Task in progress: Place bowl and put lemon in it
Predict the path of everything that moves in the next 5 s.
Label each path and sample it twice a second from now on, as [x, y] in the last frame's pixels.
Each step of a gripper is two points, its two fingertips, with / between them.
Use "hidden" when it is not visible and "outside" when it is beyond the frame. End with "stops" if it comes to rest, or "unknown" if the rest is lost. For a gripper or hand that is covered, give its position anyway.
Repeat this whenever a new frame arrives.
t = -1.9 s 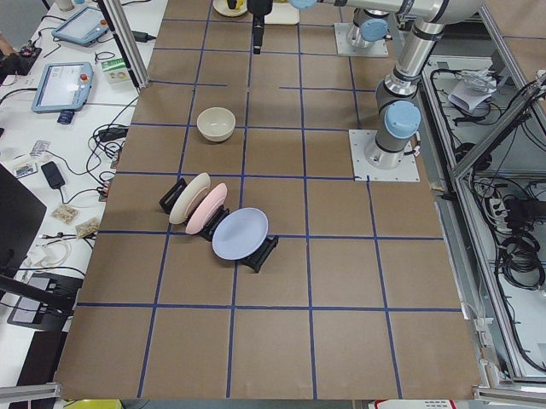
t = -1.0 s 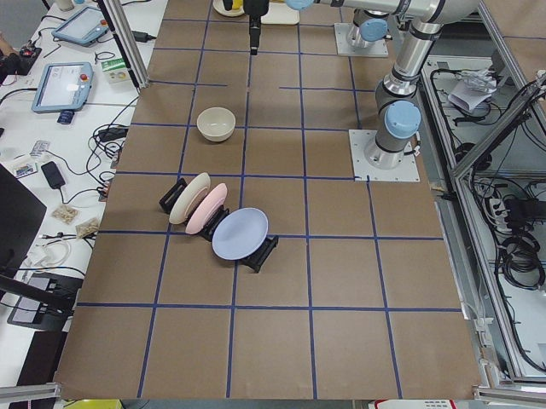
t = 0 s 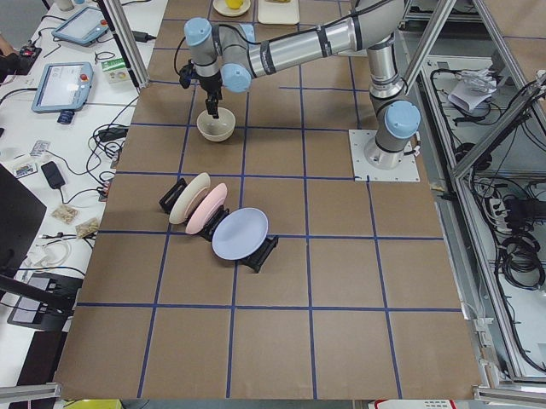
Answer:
cream bowl: [216, 124] [217, 124] [218, 124] [222, 115] [228, 96] [238, 78] [247, 66] [248, 72] stops
robot's left gripper: [217, 114]/[220, 97] [219, 140]/[222, 123] [221, 142]/[223, 135] [220, 136]/[220, 136] [227, 110]/[227, 110] [240, 82]/[240, 82] [250, 76]/[250, 76] [250, 83]/[250, 83] [249, 86]/[249, 86] [248, 83]/[247, 73] [252, 74]/[252, 57]
robot's right gripper: outside outside outside [233, 0]/outside [233, 4]/outside [234, 5]/outside [234, 2]/outside outside outside [239, 6]/outside [245, 28]/[246, 19]

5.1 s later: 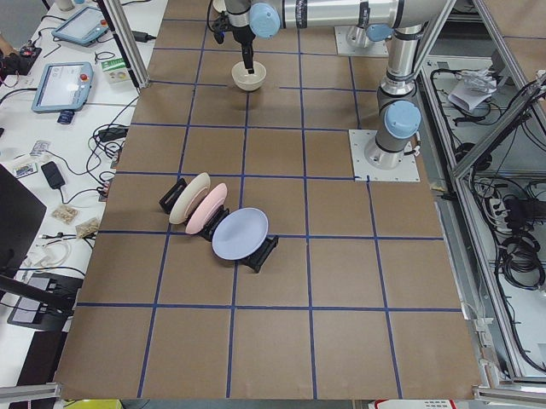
yellow lemon: hidden [245, 58] [246, 63] [248, 72] [249, 74] stops
robot's right gripper: [247, 32]/[248, 23] [249, 55]/[250, 46] [250, 72]/[251, 62] [251, 78]/[252, 68] [252, 81]/[253, 71] [253, 82]/[254, 73] [253, 83]/[254, 74] [253, 83]/[254, 72] [251, 71]/[253, 57] [244, 37]/[249, 24] [247, 0]/outside

